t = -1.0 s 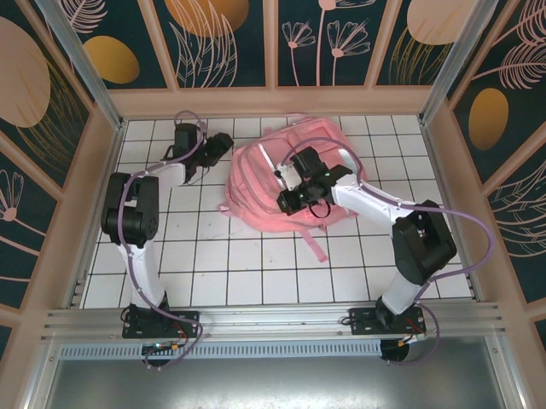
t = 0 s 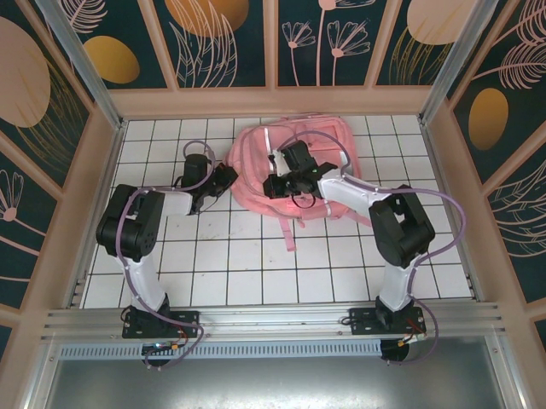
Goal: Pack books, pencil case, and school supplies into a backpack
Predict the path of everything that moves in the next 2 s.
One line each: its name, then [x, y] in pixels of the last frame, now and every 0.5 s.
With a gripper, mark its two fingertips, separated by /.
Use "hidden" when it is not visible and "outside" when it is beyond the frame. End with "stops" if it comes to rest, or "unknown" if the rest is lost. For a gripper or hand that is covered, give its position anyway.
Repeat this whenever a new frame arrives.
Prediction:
left gripper: [234, 170]/[237, 175] [236, 167]/[239, 171] [209, 155]/[219, 159] [147, 164]/[184, 163] [134, 201]/[174, 190]
right gripper: [266, 190]/[265, 185] [291, 182]/[291, 177] [310, 176]/[310, 171] [359, 193]/[361, 188] [364, 190]/[367, 185]

